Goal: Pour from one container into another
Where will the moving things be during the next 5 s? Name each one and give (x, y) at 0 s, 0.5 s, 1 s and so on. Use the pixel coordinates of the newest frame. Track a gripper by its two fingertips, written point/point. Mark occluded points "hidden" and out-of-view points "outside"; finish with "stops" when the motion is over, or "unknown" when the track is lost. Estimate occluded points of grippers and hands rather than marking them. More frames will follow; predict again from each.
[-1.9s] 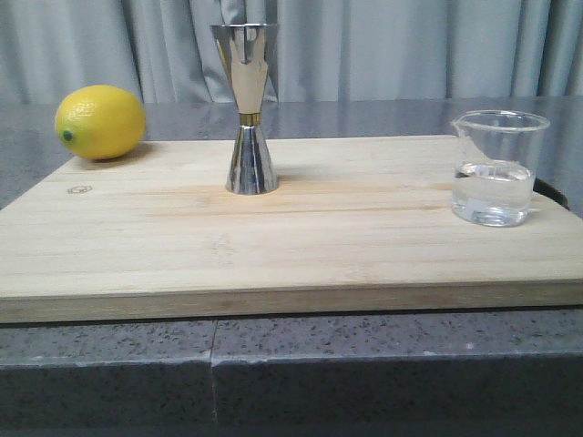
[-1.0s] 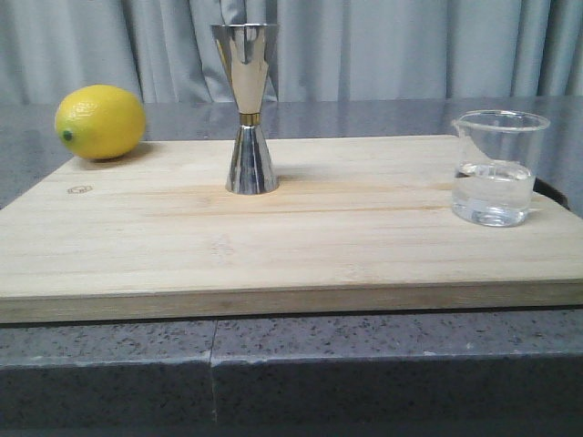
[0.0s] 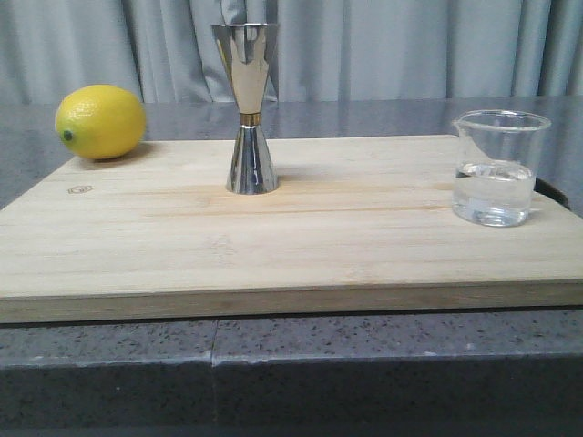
robot's left gripper: outside outside outside outside outside outside outside (113, 74)/(125, 66) (208, 85)/(222, 86) (283, 88)/(302, 94) (291, 94)/(300, 96)

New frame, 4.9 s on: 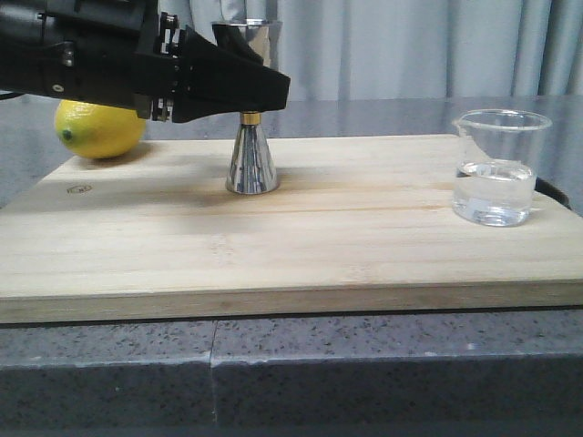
steel double-cone jigger: (250, 107) (254, 92) (258, 76) (260, 69) stops
small clear glass beaker: (496, 168) (496, 168) (496, 168) (496, 168) (496, 168) (496, 168) (496, 168) (496, 168) (495, 168) (479, 135) (458, 84)
robot's left gripper: (290, 94)/(300, 97) (300, 60)/(308, 61) (302, 51)/(309, 52) stops
robot's right gripper: outside outside outside outside outside (509, 72)/outside (479, 130)/(563, 107) (432, 171)/(512, 147) (444, 176)/(495, 160) (446, 174)/(492, 159) outside

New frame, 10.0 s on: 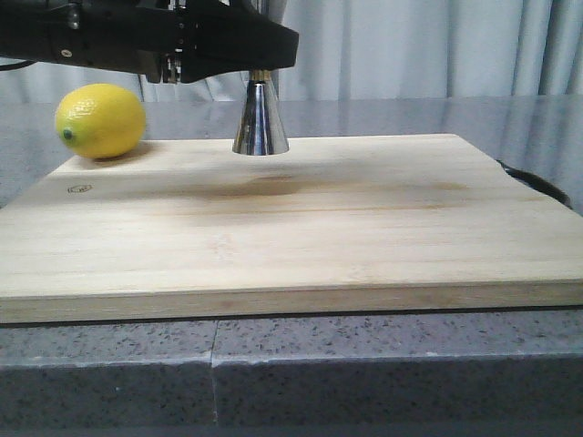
small clear glass beaker: hidden hidden hidden hidden hidden (441, 55) (433, 90) (425, 119) (424, 125) stops
robot's right gripper: outside outside outside outside outside (405, 12)/(446, 2) (404, 93)/(445, 85) (395, 130)/(434, 122) (384, 140)/(447, 127) (480, 103)/(564, 91) outside

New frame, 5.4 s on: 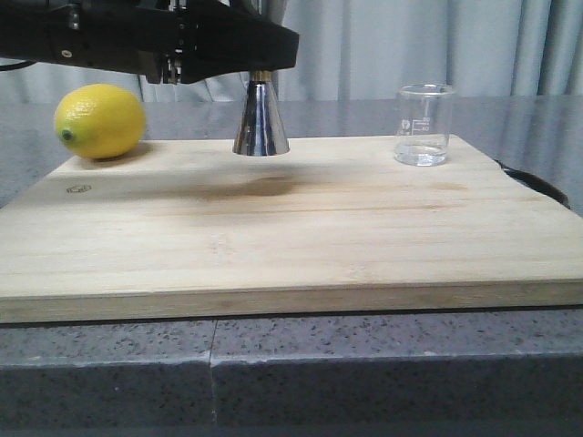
steel double-cone jigger: (260, 69) (260, 72) (262, 105) (264, 109) stops
robot's left gripper: (302, 52)/(309, 52) (302, 52)/(309, 54) (304, 95)/(311, 99) (302, 95)/(314, 101) (208, 50)/(218, 58) outside outside stops

